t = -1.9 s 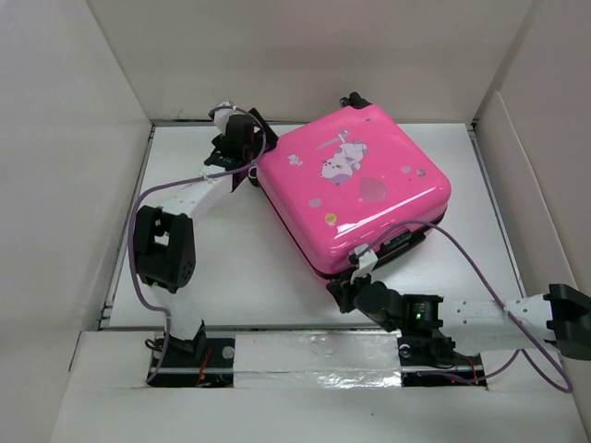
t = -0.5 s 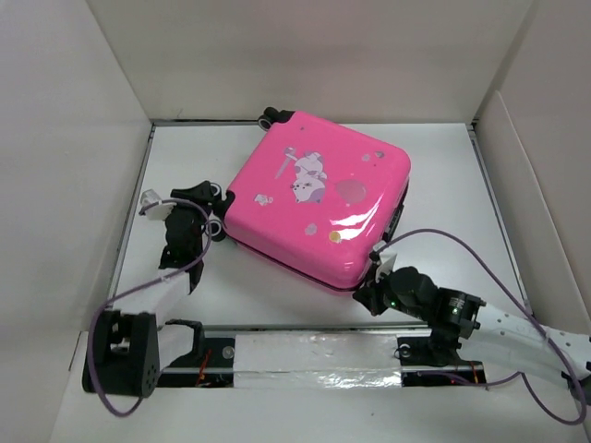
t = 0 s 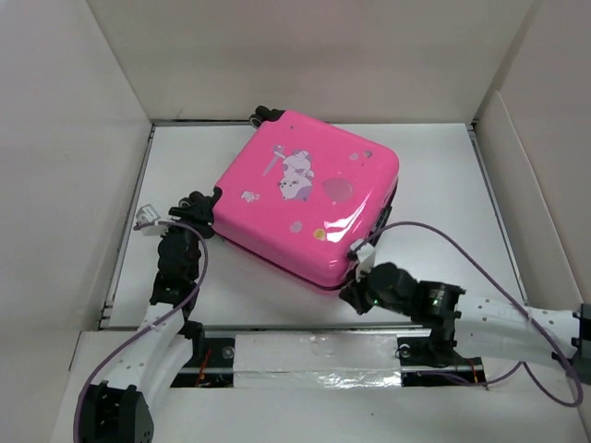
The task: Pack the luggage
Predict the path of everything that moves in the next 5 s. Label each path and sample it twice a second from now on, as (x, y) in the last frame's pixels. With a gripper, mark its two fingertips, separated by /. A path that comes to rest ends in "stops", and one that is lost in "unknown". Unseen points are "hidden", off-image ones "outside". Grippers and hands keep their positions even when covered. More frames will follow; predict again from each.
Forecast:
pink hard-shell suitcase: (306, 198) (314, 187) (321, 181) (327, 176) stops
robot's left gripper: (200, 207)/(207, 199) (241, 215)/(243, 213) (242, 181)/(243, 180) (225, 210)/(240, 197) (226, 206)/(242, 190) (233, 189)/(239, 177) (231, 175)/(239, 164) (235, 183)/(242, 171) (230, 184)/(238, 173) (231, 188)/(239, 177) (218, 190)/(235, 170)
robot's right gripper: (339, 289)/(339, 289) (395, 237)/(395, 237) (392, 245)/(392, 245) stops

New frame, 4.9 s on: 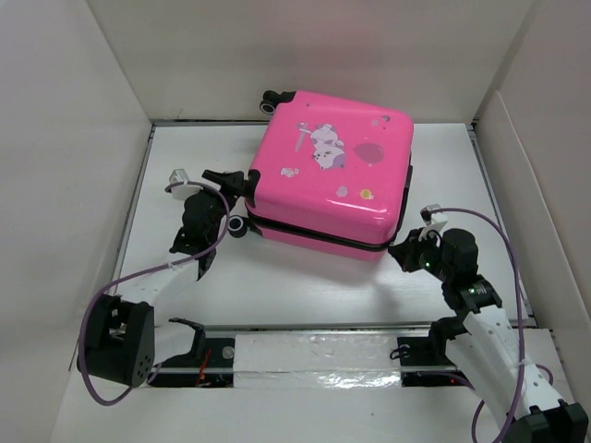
pink hard-shell suitcase: (329, 174) (329, 174) (328, 175) (328, 176) (331, 175) (328, 173) (328, 173) (334, 175) (340, 177) (346, 180) (363, 192)
robot's left gripper: (226, 190)/(240, 173) (222, 172)/(223, 171) (322, 250)/(325, 250) (353, 242)/(356, 243) (360, 242)/(362, 242) (300, 217)/(324, 217) (197, 189)/(214, 166) (219, 175)/(236, 153) (228, 170)/(240, 156) (249, 195)/(263, 184) (278, 222)/(294, 216)
robot's right gripper: (388, 247)/(388, 247) (388, 247)/(388, 247) (387, 248)/(387, 248) (378, 255)/(378, 255) (363, 257)/(363, 257) (353, 255)/(353, 255) (352, 256)/(352, 256) (351, 258)/(351, 258) (350, 258)/(350, 258) (343, 255)/(343, 255) (303, 267)/(303, 267)

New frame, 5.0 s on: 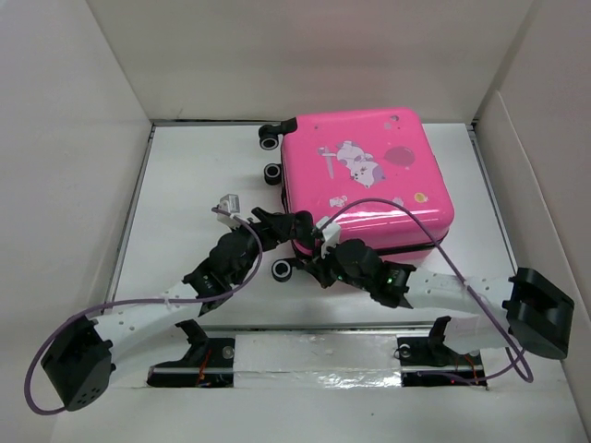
pink hard-shell suitcase: (363, 192) (379, 186) (390, 180) (392, 178) (392, 178) (392, 177) (386, 171) (366, 167) (346, 164) stops
robot's left gripper: (278, 222)/(294, 216) (315, 231)/(332, 230) (334, 222)/(361, 225) (259, 162)/(286, 161) (271, 154)/(297, 166) (283, 152)/(299, 161) (272, 167)/(291, 170) (281, 223)/(297, 224) (343, 239)/(345, 240) (236, 213)/(269, 205) (250, 201)/(275, 201)
robot's right gripper: (303, 267)/(303, 267) (326, 268)/(326, 268) (370, 262)/(370, 262) (369, 263)/(369, 263) (367, 262)/(367, 262) (366, 262)/(366, 262) (380, 252)/(380, 252) (399, 234)/(399, 234) (361, 237)/(361, 237) (372, 235)/(372, 235) (371, 237)/(371, 237)

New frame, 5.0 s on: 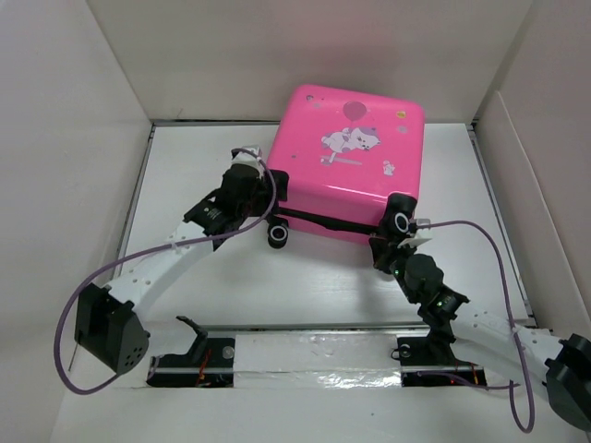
pink hard-shell suitcase: (345, 165) (353, 162) (396, 166) (399, 171) (388, 176) (380, 182) (378, 184) (369, 184) (356, 178) (355, 171) (359, 170)
robot's left gripper: (252, 200)/(275, 200) (280, 195)/(290, 195) (333, 205)/(344, 206) (330, 200)/(341, 201) (336, 269)/(337, 270) (288, 262)/(301, 262) (285, 251)/(312, 253) (292, 235)/(321, 239) (289, 219)/(313, 220) (307, 219)/(331, 222) (293, 236)/(297, 237)
robot's right gripper: (371, 237)/(371, 237) (374, 233)/(374, 233) (346, 228)/(346, 228) (323, 223)/(323, 223) (313, 236)/(313, 236) (304, 277)/(318, 262) (429, 186)/(429, 186) (461, 196)/(470, 201) (424, 179)/(435, 184) (424, 145)/(443, 151) (430, 172)/(430, 172)

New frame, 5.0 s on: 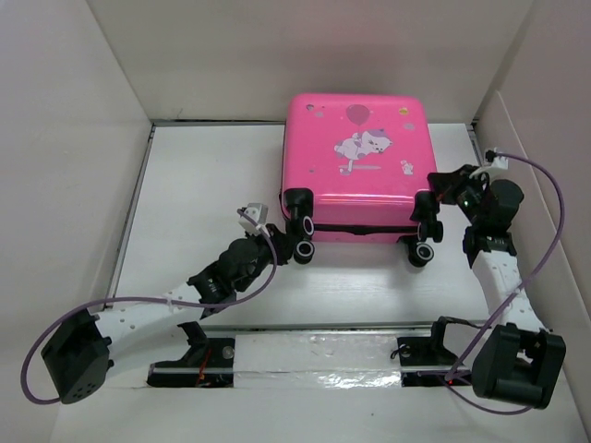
robot's left gripper: (293, 236)/(297, 237) (298, 251)/(307, 253) (292, 239)/(302, 240) (297, 228)/(306, 229) (299, 227)/(303, 228) (295, 226)/(300, 226) (293, 225)/(298, 226) (292, 226)/(296, 226) (298, 233)/(303, 234) (301, 232)/(306, 233) (285, 230)/(290, 230)
robot's right gripper: (430, 172)/(430, 172) (423, 178)/(428, 178) (413, 180)/(419, 180) (404, 182)/(409, 180) (403, 185)/(418, 182) (424, 205)/(453, 209) (406, 221)/(433, 224) (414, 216)/(435, 220) (423, 216)/(440, 221) (420, 216)/(436, 220) (422, 208)/(436, 211)

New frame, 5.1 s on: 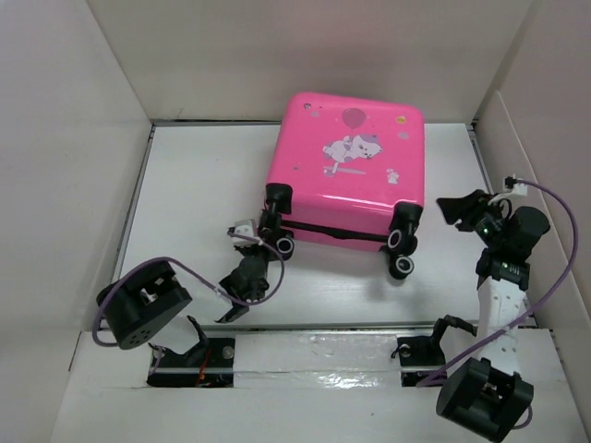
pink hard-shell suitcase: (348, 172) (343, 173) (343, 172) (349, 171) (362, 169) (374, 171) stops
robot's left gripper: (267, 228)/(271, 227) (246, 233)/(248, 232) (212, 218)/(222, 210) (253, 207)/(262, 202) (283, 206)/(292, 204) (301, 211)/(310, 210) (304, 211)/(313, 211) (303, 215)/(312, 214) (309, 237)/(315, 237) (311, 228)/(319, 229) (314, 226)/(319, 226)
robot's right gripper: (441, 198)/(449, 199) (430, 184)/(430, 184) (321, 219)/(337, 205) (292, 227)/(316, 213) (304, 218)/(331, 207) (302, 224)/(329, 215) (309, 220)/(331, 216) stops

